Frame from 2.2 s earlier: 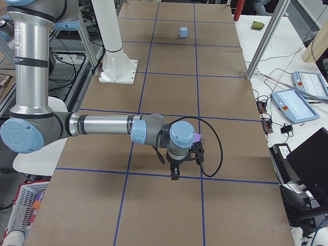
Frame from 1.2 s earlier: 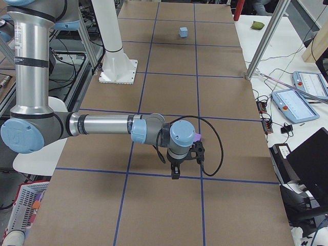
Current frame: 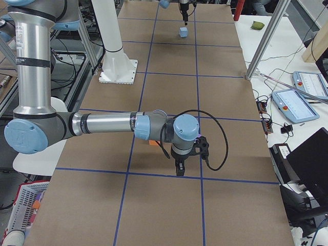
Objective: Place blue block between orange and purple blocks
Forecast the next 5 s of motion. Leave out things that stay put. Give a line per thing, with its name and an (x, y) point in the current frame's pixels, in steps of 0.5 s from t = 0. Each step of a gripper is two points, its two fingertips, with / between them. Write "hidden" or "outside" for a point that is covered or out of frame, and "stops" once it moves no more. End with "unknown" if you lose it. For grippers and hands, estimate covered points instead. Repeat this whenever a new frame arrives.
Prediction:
light blue block: (183, 32) (183, 32) (183, 32) (183, 32) (182, 41) (180, 54) (179, 64) (180, 67) (182, 71) stops
robot's left gripper: (185, 22)/(187, 26) (182, 27)/(184, 33) (182, 29)/(183, 35) (183, 32)/(184, 36) (187, 33)/(187, 37) (183, 46)/(183, 49) (179, 64)/(178, 68) (181, 70)/(181, 74) (183, 69)/(183, 73) (182, 69)/(182, 74) (186, 61)/(187, 67)
robot's right gripper: (177, 153)/(179, 172) (177, 153)/(179, 172) (177, 153)/(179, 172) (177, 153)/(179, 172) (177, 154)/(178, 173) (176, 153)/(178, 172) (179, 146)/(180, 164) (185, 108)/(185, 125) (185, 73)/(185, 87) (180, 52)/(178, 65) (177, 48)/(174, 60)

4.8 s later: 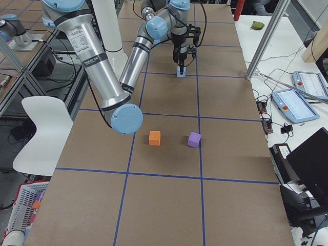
light blue block: (181, 72) (181, 72) (181, 72) (181, 72) (181, 72) (181, 72) (183, 69) (184, 67) (187, 73) (186, 88) (183, 107)
robot's left gripper: (184, 66)/(183, 73) (190, 50)/(191, 57) (193, 28)/(192, 33) (194, 6)/(193, 12) outside/(195, 4) outside/(195, 3) outside/(195, 3) outside/(196, 3) outside/(194, 3) outside/(191, 2) outside/(190, 3)
robot's right gripper: (178, 49)/(176, 62) (174, 46)/(173, 57) (175, 43)/(174, 52) (179, 52)/(179, 60) (181, 61)/(181, 69) (179, 68)/(179, 75) (179, 71)/(179, 76) (181, 66)/(181, 71) (184, 71)/(184, 77) (182, 93)/(184, 100) (181, 114)/(182, 121)

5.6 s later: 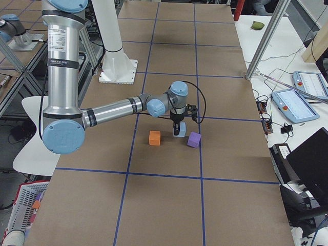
light blue block: (179, 130) (178, 133) (177, 135) (177, 137) (177, 137) (176, 138) (176, 138) hidden hidden hidden hidden
robot's left gripper: outside/(190, 3) outside/(191, 3) outside/(191, 3) outside/(191, 3) outside/(192, 3) outside/(192, 3) outside/(192, 3) outside/(192, 3) outside/(191, 3) outside outside
robot's right gripper: (176, 128)/(176, 135) (174, 135)/(174, 142) (173, 135)/(173, 142) (173, 134)/(173, 141) (173, 135)/(173, 142) (173, 133)/(173, 142) (177, 126)/(177, 138) (186, 127)/(189, 140) (180, 141)/(185, 158) (172, 150)/(176, 168) (171, 152)/(174, 170)

